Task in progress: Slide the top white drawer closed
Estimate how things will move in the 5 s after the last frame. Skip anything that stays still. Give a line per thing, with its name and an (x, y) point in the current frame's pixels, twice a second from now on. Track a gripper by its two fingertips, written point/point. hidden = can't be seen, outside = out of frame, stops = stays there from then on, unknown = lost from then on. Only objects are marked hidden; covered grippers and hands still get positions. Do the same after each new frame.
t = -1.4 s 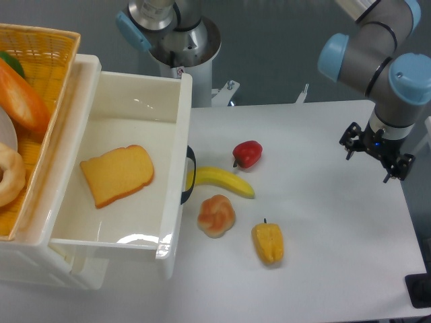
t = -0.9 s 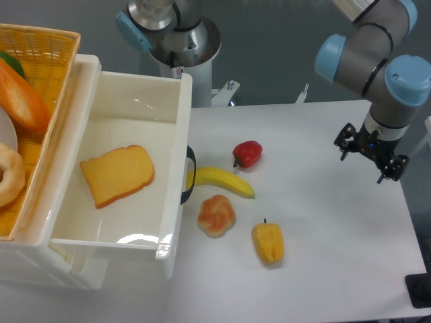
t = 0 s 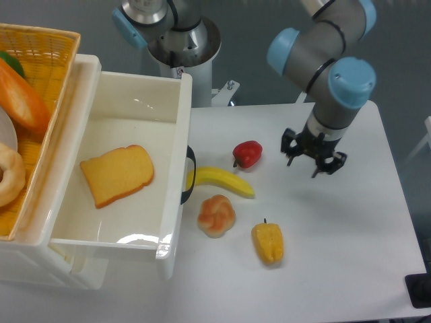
top white drawer: (121, 167) (121, 167) (121, 167) (121, 167) (118, 167) (114, 166) (91, 166) (68, 165) (52, 165) (42, 164) (31, 164)
slice of toast: (117, 175) (117, 175) (117, 175) (117, 175) (114, 175) (111, 174) (90, 172) (70, 170) hidden hidden hidden
gripper: (313, 173)/(293, 162) (265, 181)/(265, 181) (218, 171)/(218, 171) (204, 174)/(204, 174) (199, 174)/(199, 174) (189, 172)/(189, 172) (172, 169)/(172, 169) (146, 168)/(146, 168) (122, 166)/(122, 166) (105, 167)/(105, 167) (113, 169)/(113, 169)

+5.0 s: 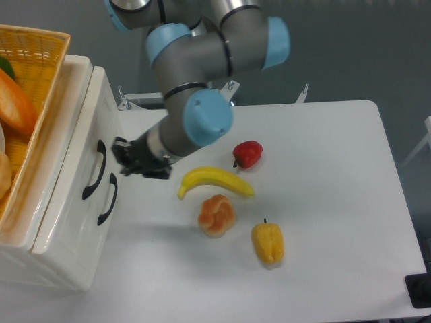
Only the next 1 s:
gripper: (113, 169)/(113, 169) (229, 180)/(189, 167) (326, 178)/(288, 159)

